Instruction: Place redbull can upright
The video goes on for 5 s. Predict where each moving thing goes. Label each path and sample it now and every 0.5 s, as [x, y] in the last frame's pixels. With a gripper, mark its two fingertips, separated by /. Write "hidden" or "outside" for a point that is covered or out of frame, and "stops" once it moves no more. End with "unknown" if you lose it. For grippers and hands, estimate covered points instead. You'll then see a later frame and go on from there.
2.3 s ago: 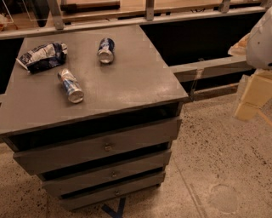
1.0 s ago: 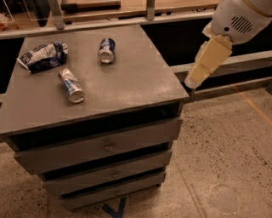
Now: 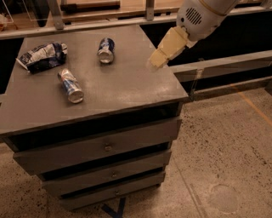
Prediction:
robot gripper with yellow fingers: [150, 68]/[184, 46] [145, 69]/[179, 47] [127, 74]/[166, 54] [106, 77]/[152, 59] [88, 72]/[142, 58] [75, 72]/[130, 57] [65, 77]/[120, 61] [58, 79]/[112, 63] [51, 81]/[103, 66] [45, 83]/[99, 66] [49, 84]/[93, 69]

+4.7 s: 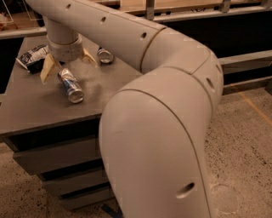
blue and silver Red Bull can: [71, 86] [72, 85] [73, 84] [71, 81] [64, 75] [58, 68] [61, 61] [69, 57] [72, 55] [71, 55] [74, 52]
robot gripper with yellow fingers: [44, 83]/[97, 66] [52, 84]/[91, 70] [59, 85]/[84, 74] [61, 83]/[77, 74] [50, 76]/[66, 66] [40, 68]/[55, 59] [39, 58]/[51, 48] [48, 54]/[58, 43] [52, 52]/[62, 41] [52, 52]/[61, 40] [57, 49]/[65, 37]

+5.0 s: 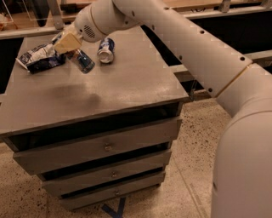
blue and silver Red Bull can: [74, 52] [79, 50] [86, 53] [87, 56] [89, 58] [89, 61] [91, 63] [91, 65] [92, 65] [93, 64] [96, 65]
robot gripper with yellow fingers: [57, 49]/[65, 37] [62, 46]/[71, 32] [70, 49]/[80, 34] [73, 52]/[84, 36] [75, 54]/[86, 39] [76, 57]/[87, 41] [77, 59]/[89, 43] [78, 60]/[91, 45] [79, 61]/[92, 46] [81, 62]/[94, 48] [74, 69]/[102, 43]

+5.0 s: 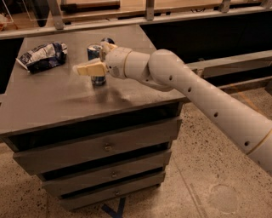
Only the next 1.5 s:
robot gripper with yellow fingers: [74, 69]/[102, 43] [76, 74]/[110, 42] [83, 75]/[117, 43] [96, 77]/[131, 44]

